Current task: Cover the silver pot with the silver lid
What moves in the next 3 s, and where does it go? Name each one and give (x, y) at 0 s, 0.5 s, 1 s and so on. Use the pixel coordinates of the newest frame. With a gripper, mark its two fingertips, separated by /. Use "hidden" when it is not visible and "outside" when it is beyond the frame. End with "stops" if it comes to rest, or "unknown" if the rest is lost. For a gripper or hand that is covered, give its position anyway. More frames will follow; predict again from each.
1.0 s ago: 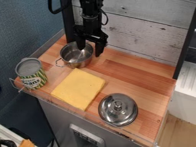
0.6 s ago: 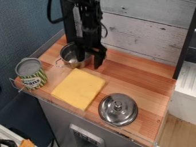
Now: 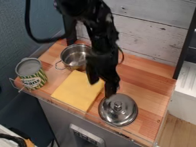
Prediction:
silver lid: (118, 110) (118, 110) (120, 108) (116, 85) (113, 61) (98, 58) (82, 55)
black robot gripper: (92, 84)/(108, 97) (104, 102)/(118, 115) (113, 103)/(122, 110) (111, 82)/(120, 89) (109, 61)/(118, 67) (94, 58)/(102, 61) (78, 54)/(85, 56)

